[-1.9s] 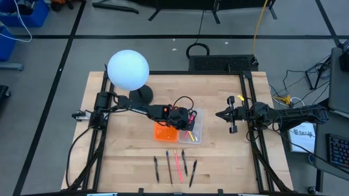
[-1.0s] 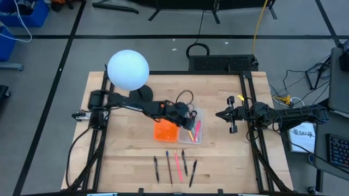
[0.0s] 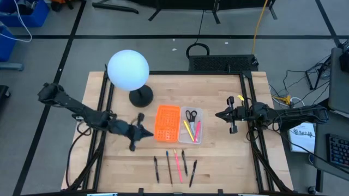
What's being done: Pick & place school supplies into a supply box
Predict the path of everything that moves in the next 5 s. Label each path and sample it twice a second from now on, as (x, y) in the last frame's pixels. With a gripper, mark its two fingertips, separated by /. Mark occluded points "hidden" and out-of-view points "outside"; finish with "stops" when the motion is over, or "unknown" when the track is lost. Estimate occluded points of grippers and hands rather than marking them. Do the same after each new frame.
black pen: (193, 173) (193, 173) (193, 173) (193, 173) (193, 173) hidden hidden (194, 174) (201, 178) stops
robot's left gripper: (154, 135)/(154, 135) (140, 121)/(140, 121) (140, 111)/(140, 112) (139, 106)/(139, 108) (137, 102)/(138, 104) stops
robot's right gripper: (215, 115)/(215, 115) (214, 117)/(214, 117) (214, 108)/(214, 108) (199, 115)/(199, 115) (182, 163)/(182, 163) (189, 177)/(190, 177) (191, 175)/(196, 175) (192, 170)/(197, 169) (206, 171)/(210, 169) (203, 169)/(207, 167) (202, 162)/(206, 160)

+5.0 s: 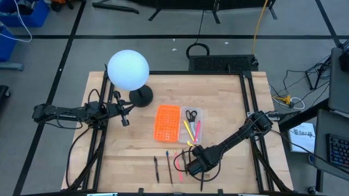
black pen: (203, 178) (204, 178) hidden (212, 179) hidden hidden hidden hidden (209, 174) stops
robot's right gripper: (202, 162)/(206, 160) (195, 161)/(200, 160) (198, 180)/(202, 180) (203, 177)/(207, 176) (206, 185)/(207, 183) (220, 188)/(220, 188) (218, 185)/(218, 185) (217, 172)/(217, 172) (219, 162)/(219, 162) (218, 156)/(218, 156) (212, 153)/(212, 153)

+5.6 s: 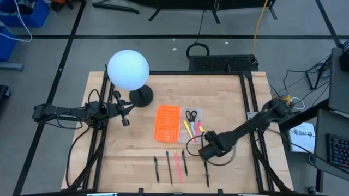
black pen: (207, 174) (207, 174) hidden hidden hidden hidden hidden hidden (188, 122) (189, 122) (184, 123)
robot's right gripper: (214, 150)/(214, 150) (200, 169)/(202, 169) (202, 179)/(207, 178) (204, 177)/(208, 176) (206, 173)/(209, 172) (211, 170)/(212, 169) (205, 162)/(206, 162) (190, 122)/(191, 122) (184, 121)/(185, 121) (186, 122)/(187, 122) (183, 121)/(186, 120)

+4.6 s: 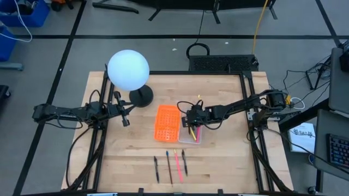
robot's left gripper: (138, 103)/(138, 104) (138, 103)/(138, 105) (138, 105)/(139, 106) (140, 108)/(140, 110) (138, 103)/(139, 105) (141, 112)/(141, 112) (144, 112)/(144, 112) (151, 138)/(151, 138) (156, 162)/(156, 162) (153, 167)/(154, 167) (153, 169)/(160, 171)
robot's right gripper: (186, 122)/(187, 122) (182, 119)/(185, 117) (193, 110)/(193, 109) (203, 106)/(203, 106) (210, 105)/(210, 105) (211, 112)/(211, 112) (211, 112)/(211, 112) (211, 114)/(211, 114) (216, 125)/(216, 125) (217, 128)/(217, 128) (217, 128)/(217, 128)

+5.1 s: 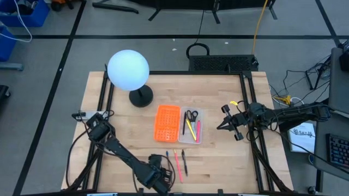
robot's left gripper: (153, 168)/(160, 171) (156, 170)/(159, 172) (161, 169)/(162, 169) (177, 156)/(177, 157) (183, 123)/(184, 123) (186, 123)/(186, 124) (185, 125)/(188, 127) (188, 116)/(192, 120) (159, 111)/(161, 114) (149, 113)/(149, 113) (145, 124)/(145, 124)

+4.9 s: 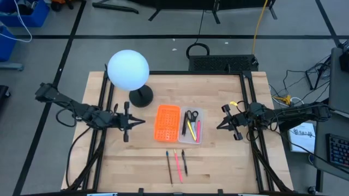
black pen: (185, 163) (185, 163) (185, 163) (185, 163) hidden hidden hidden hidden hidden (182, 140) (183, 133)
robot's right gripper: (217, 128)/(217, 128) (213, 122)/(213, 122) (199, 143)/(199, 143) (187, 168)/(187, 168) (182, 161)/(183, 159) (182, 164)/(186, 161) (184, 162)/(187, 160) (200, 161)/(203, 159) (200, 162)/(201, 162) (184, 158)/(185, 158) (184, 129)/(185, 129)

